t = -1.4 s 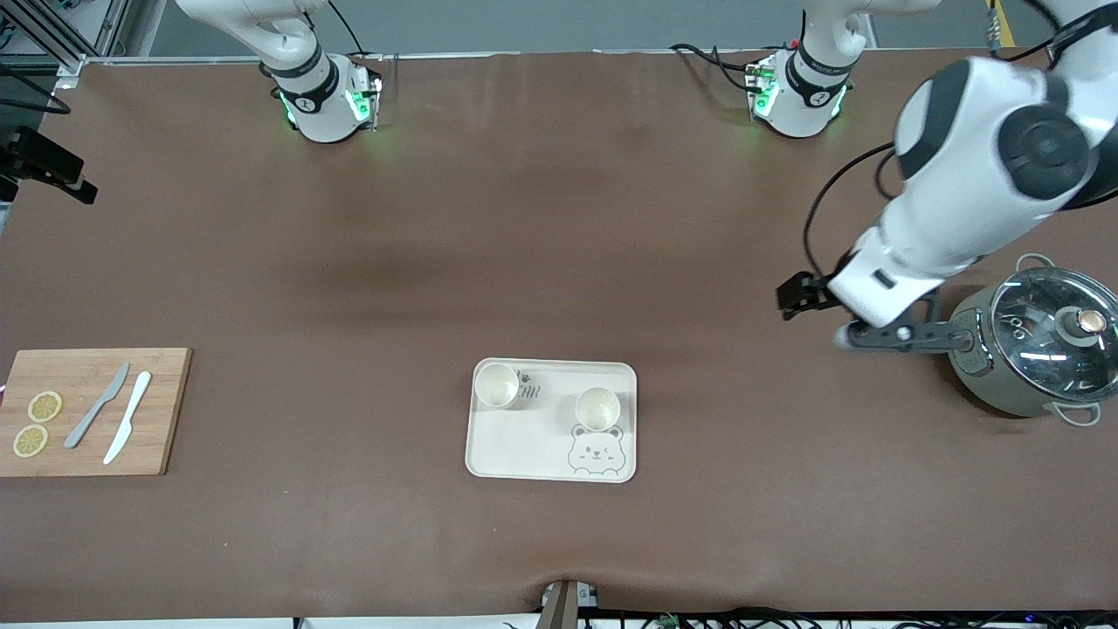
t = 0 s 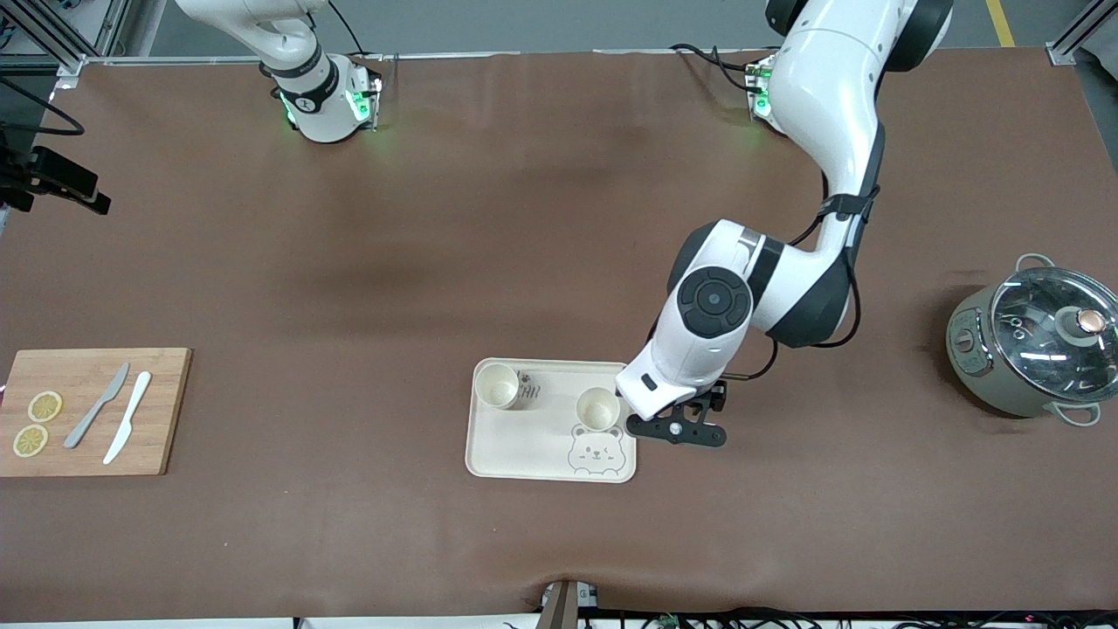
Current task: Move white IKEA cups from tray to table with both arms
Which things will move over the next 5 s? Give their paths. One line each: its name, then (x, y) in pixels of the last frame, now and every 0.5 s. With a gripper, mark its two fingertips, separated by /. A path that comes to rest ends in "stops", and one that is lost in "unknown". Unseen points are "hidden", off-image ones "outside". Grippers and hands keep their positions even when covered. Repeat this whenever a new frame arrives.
white cup: (597, 411) (597, 411) (597, 411) (597, 411) (597, 411) (597, 411) (597, 412) (596, 413) (611, 408) (651, 393) (691, 378)
robot's left gripper: (634, 401)/(690, 409) (601, 407)/(653, 415) (598, 410)/(648, 417) (595, 411)/(644, 417) (595, 415)/(644, 421) (594, 418)/(642, 422) (595, 413)/(609, 414) (608, 418)/(610, 418) (621, 424)/(623, 424) (655, 407)/(657, 407) (703, 394)/(705, 394)
robot's right gripper: (35, 206)/(106, 208) (44, 214)/(114, 217) (76, 244)/(141, 248) (95, 269)/(159, 272) (143, 288)/(199, 294) (195, 301)/(245, 317) (253, 321)/(298, 344) (292, 327)/(334, 355) (328, 340)/(365, 372) (378, 348)/(411, 383) (419, 349)/(449, 386)

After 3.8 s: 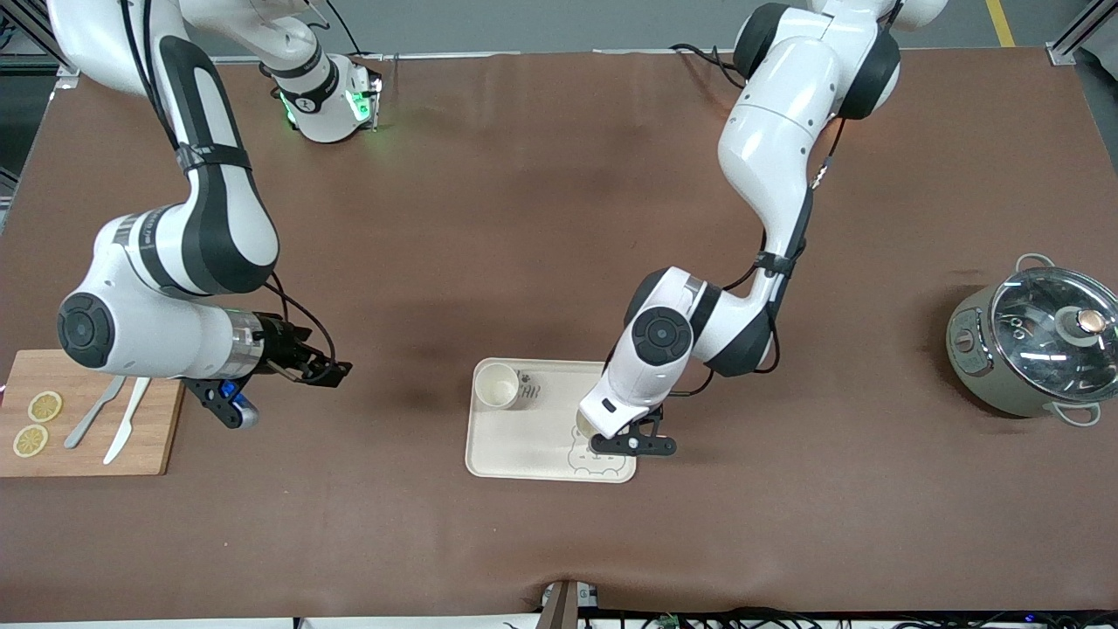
white cup: (596, 414) (636, 399) (676, 383) (716, 368) (747, 351) (760, 337) (766, 325) (763, 314) (759, 312) stops
white cup: (498, 384) (498, 384) (498, 384) (498, 384) (498, 384) (498, 384) (498, 385) (494, 385) (453, 378) (413, 371) (364, 360)
robot's left gripper: (614, 424)/(616, 424) (636, 410)/(638, 411) (686, 399)/(688, 399) (736, 377)/(738, 378) (773, 358)/(775, 359) (783, 345)/(785, 346) (782, 329)/(784, 330) (781, 321)/(783, 321) (773, 315)/(775, 315) stops
robot's right gripper: (310, 336)/(348, 367) (364, 345)/(399, 379) (399, 347)/(431, 383) (446, 348)/(474, 385) (466, 348)/(492, 384) (476, 355)/(494, 381) (485, 366)/(492, 376) (490, 375)/(491, 376) (467, 377)/(468, 378) (409, 369)/(409, 370) (345, 351)/(346, 351)

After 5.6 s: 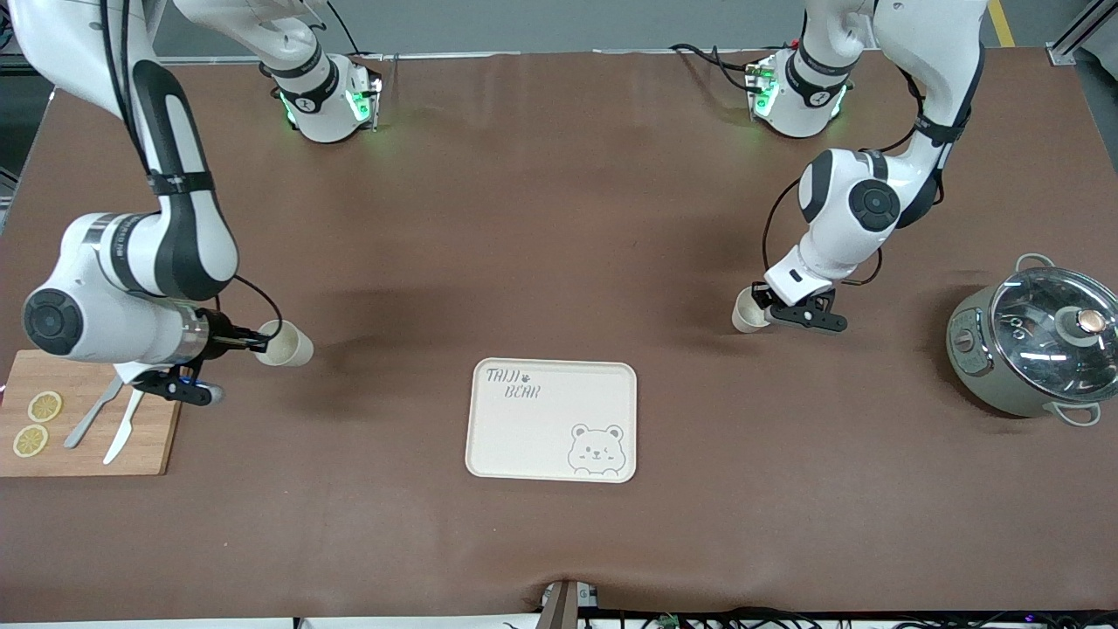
white cup: (285, 344) (260, 342) (249, 342) stops
robot's left gripper: (768, 316)/(769, 316) (761, 316)/(788, 322) (759, 315)/(804, 326) (752, 314)/(799, 325) (759, 303)/(808, 314) (767, 300)/(819, 311) (790, 290)/(847, 300) (803, 281)/(865, 292) (812, 286)/(876, 297) (813, 284)/(878, 295) (798, 285)/(864, 297)
robot's right gripper: (264, 339)/(265, 339) (238, 339)/(239, 339) (229, 341)/(230, 341) (215, 339)/(216, 339) (220, 338)/(221, 338) (208, 334)/(238, 336) (162, 344)/(207, 346) (95, 352)/(150, 351) (51, 325)/(112, 323) (18, 269)/(83, 268) outside/(59, 221)

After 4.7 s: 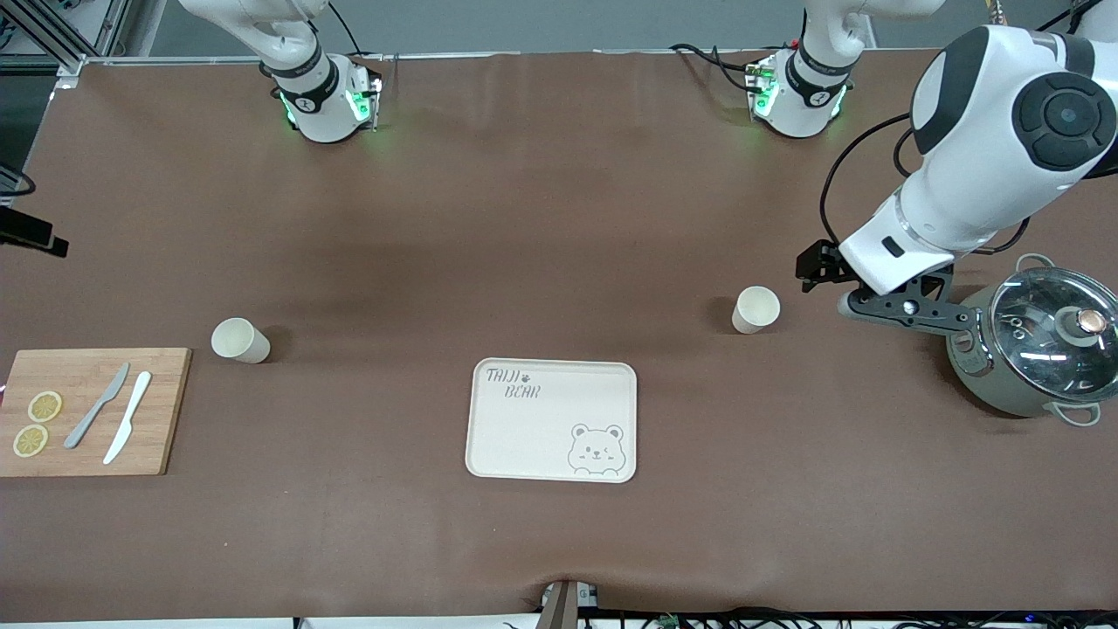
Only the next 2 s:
robot's right gripper: outside/(64, 250) outside/(59, 201) outside/(61, 189) outside/(69, 190) outside/(77, 190)

